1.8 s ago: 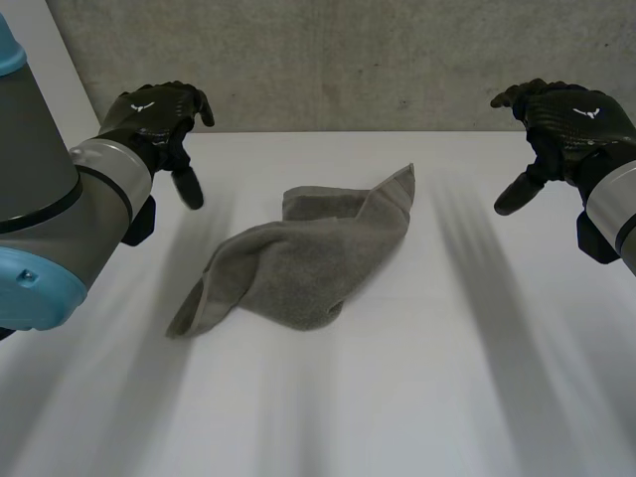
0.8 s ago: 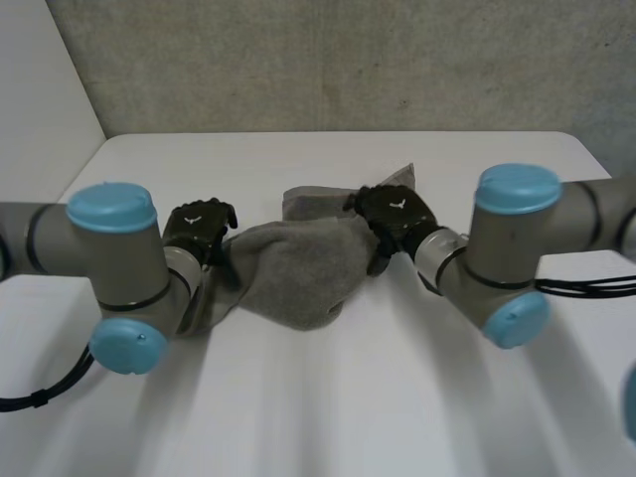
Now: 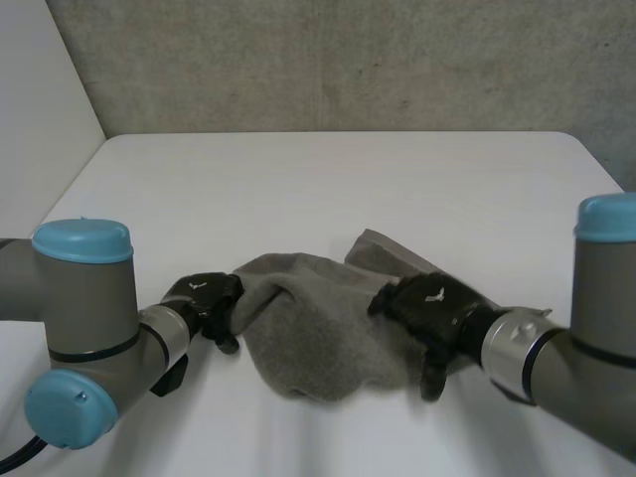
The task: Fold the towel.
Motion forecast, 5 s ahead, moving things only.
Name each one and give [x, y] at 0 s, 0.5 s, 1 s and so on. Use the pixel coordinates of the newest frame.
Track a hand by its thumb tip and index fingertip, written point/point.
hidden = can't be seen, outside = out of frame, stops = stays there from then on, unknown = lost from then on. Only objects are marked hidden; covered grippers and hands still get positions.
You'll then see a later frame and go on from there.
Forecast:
grey towel: [353, 318] [353, 318] [353, 318] [336, 219] [319, 119] [322, 138] [329, 186] [336, 234] [333, 164] [330, 94] [340, 178]
left hand: [232, 348]/[240, 292] [216, 345]/[224, 299] [219, 332]/[227, 295] [177, 215]/[185, 184] [136, 99]/[143, 72] [137, 125]/[145, 97] [150, 187]/[159, 155] [162, 248]/[173, 214] outside outside outside
right hand: [430, 396]/[372, 311] [471, 333]/[440, 268] [513, 347]/[485, 301] [514, 230]/[491, 188] [515, 113]/[497, 74] [518, 138]/[504, 103] [522, 198]/[511, 167] [527, 258]/[518, 232] outside outside outside

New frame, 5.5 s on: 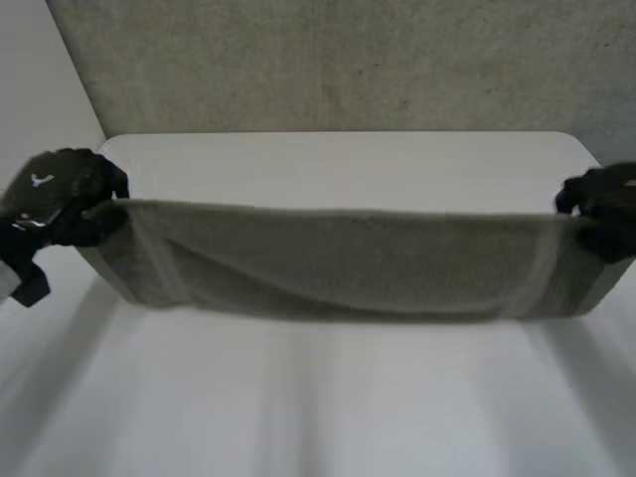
grey towel: [350, 261] [351, 267] [352, 272] [354, 277] [352, 276] [353, 278] [354, 282] [356, 286] [411, 304] [367, 314] [355, 320]
left hand: [121, 215]/[124, 197] [134, 225]/[137, 195] [147, 235]/[149, 193] [160, 245]/[162, 192] [162, 267]/[164, 209] [185, 280]/[189, 220] [212, 290]/[221, 228] [240, 301]/[253, 237] [251, 307]/[265, 242] [255, 248]/[265, 176] [277, 245]/[286, 170]
right hand: [581, 236]/[561, 209] [564, 250]/[542, 204] [547, 264]/[523, 199] [530, 277]/[504, 194] [537, 306]/[515, 265] [516, 318]/[492, 283] [487, 325]/[460, 289] [459, 332]/[428, 294] [506, 328]/[481, 294] [330, 364]/[303, 343] [373, 353]/[332, 283]

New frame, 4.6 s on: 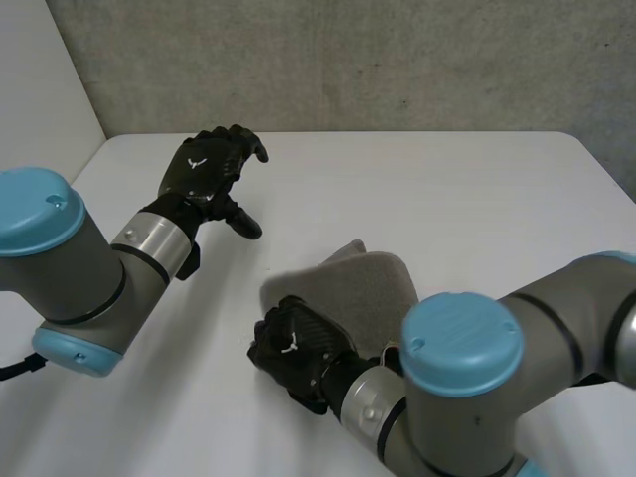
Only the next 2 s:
grey towel: [353, 316] [356, 321] [363, 320] stops
left hand: [255, 234]/[264, 159] [282, 247]/[291, 173] [293, 290]/[307, 218] [295, 332]/[318, 264] [288, 356]/[322, 292]
right hand: [283, 374]/[254, 356] [396, 348]/[352, 264] [410, 347]/[374, 261] [441, 338]/[406, 250] [475, 326]/[435, 236]

